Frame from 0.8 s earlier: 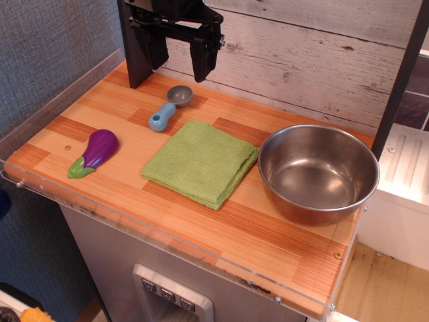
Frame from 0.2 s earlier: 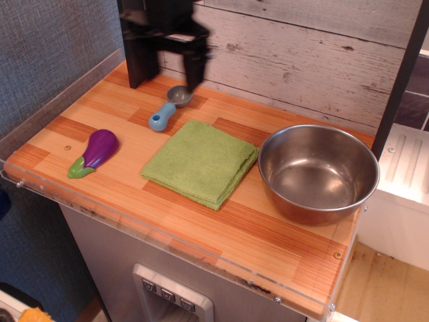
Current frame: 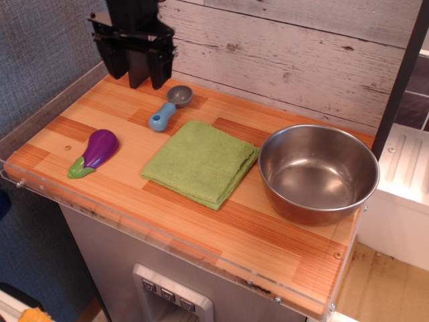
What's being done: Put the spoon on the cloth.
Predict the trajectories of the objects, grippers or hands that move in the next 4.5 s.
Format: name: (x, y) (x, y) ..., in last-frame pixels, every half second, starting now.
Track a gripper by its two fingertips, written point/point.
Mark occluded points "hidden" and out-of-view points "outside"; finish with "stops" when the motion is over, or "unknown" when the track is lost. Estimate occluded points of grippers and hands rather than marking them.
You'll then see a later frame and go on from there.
grey spoon with blue handle: (170, 107) (170, 107) (170, 107) (170, 107) (164, 106) (168, 104) (177, 118) (184, 150) (190, 155) (192, 154)
black robot gripper: (117, 78)/(157, 89) (129, 91)/(168, 102) (138, 103)/(174, 113) (143, 113)/(174, 122) (146, 117)/(168, 123) (155, 116)/(174, 122) (164, 131)/(184, 138) (165, 149)/(191, 157) (151, 138)/(191, 148) (138, 117)/(182, 128)

